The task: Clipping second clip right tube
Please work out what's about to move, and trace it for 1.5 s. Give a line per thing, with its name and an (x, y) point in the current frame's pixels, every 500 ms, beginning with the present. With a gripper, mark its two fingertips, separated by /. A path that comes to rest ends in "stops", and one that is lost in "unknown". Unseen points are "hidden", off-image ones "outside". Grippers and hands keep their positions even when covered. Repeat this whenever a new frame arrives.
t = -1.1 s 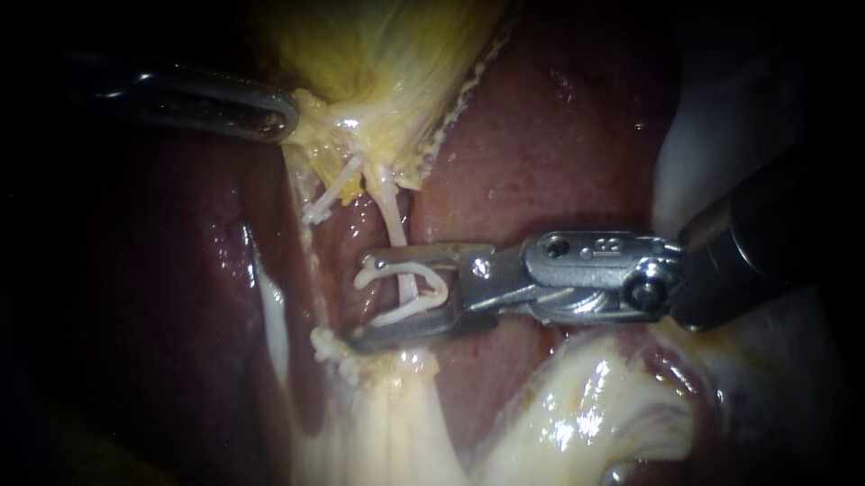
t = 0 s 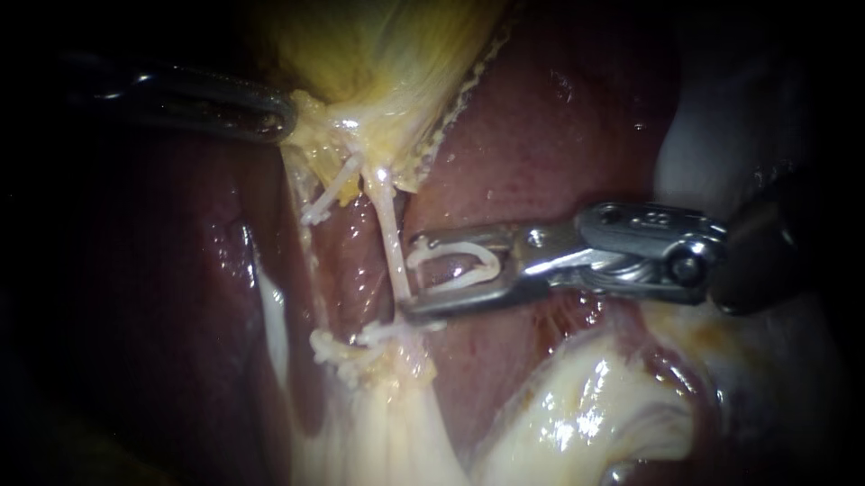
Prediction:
white surgical clip: (456, 269) (395, 297) (395, 308) (397, 312)
right gripper: (412, 244)/(401, 311) (355, 279)/(342, 347) (342, 298)/(346, 358) (342, 312)/(339, 343)

